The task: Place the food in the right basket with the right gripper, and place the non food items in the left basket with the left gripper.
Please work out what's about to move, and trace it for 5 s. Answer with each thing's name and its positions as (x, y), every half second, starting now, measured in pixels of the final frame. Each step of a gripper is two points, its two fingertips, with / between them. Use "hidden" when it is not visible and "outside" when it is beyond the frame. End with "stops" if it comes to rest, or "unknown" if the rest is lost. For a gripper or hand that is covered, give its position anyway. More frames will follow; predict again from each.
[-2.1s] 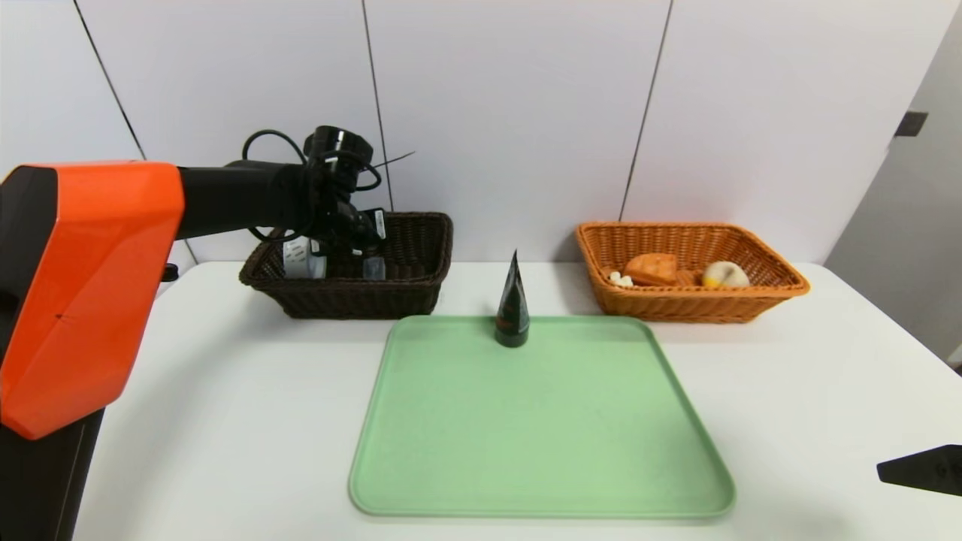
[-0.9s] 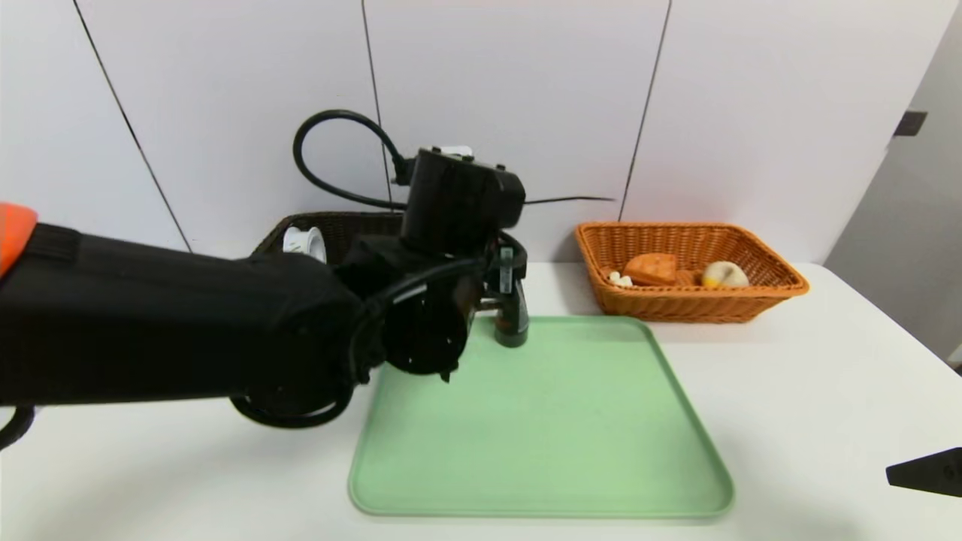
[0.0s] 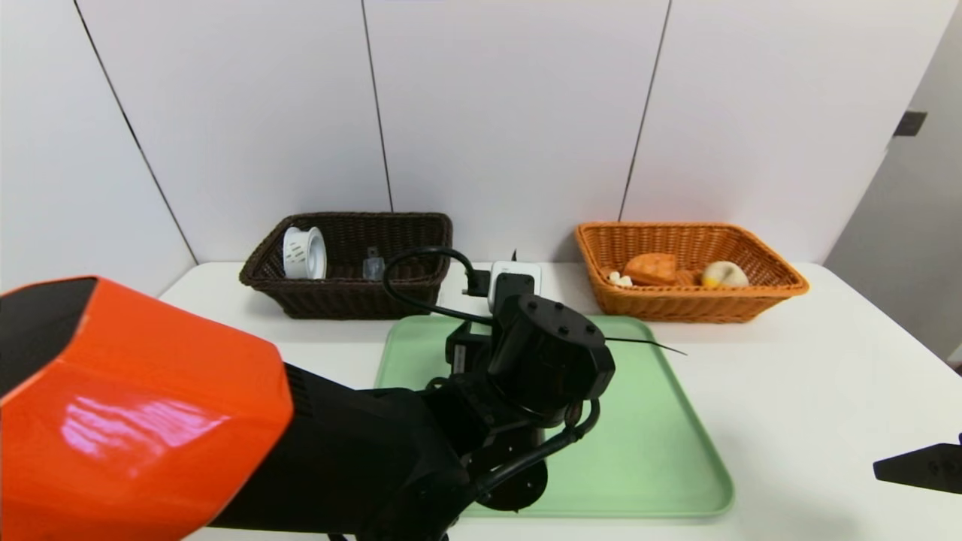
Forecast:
black cosmetic tube: (513, 305) (513, 305) (513, 305) (513, 305) (513, 305) (513, 305) hidden hidden hidden (512, 193) (389, 181)
left gripper: (471, 322)/(547, 323) (475, 313)/(546, 316) (477, 308)/(545, 312) (478, 306)/(544, 311) (479, 305)/(544, 310) (483, 305)/(542, 310) (493, 304)/(528, 307) (498, 297)/(525, 300) (513, 260)/(540, 263) (496, 191)/(523, 193) (377, 178)/(404, 178)
right gripper: (876, 475)/(873, 464) (876, 475)/(873, 464) (873, 473)/(870, 462) (851, 443)/(849, 433) (818, 396)/(816, 387) (809, 379)/(807, 370) (814, 381)/(812, 372) (814, 384)/(812, 375) (812, 391)/(810, 382) (801, 390)/(799, 381) (786, 387)/(785, 378)

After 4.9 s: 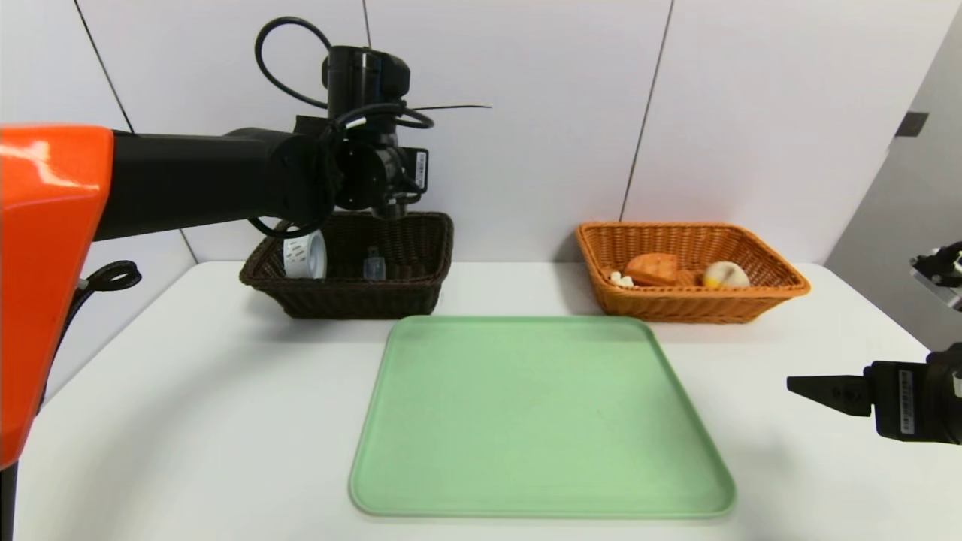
black cosmetic tube: (391, 176) (380, 217) hidden hidden hidden hidden (404, 255) stops
left gripper: (379, 173)/(406, 173) (367, 214)/(393, 214) (378, 233)/(403, 233) (386, 245)/(410, 245) (391, 251)/(415, 251) (382, 250)/(425, 250) (377, 243)/(424, 243) (349, 144)/(375, 148) outside outside outside

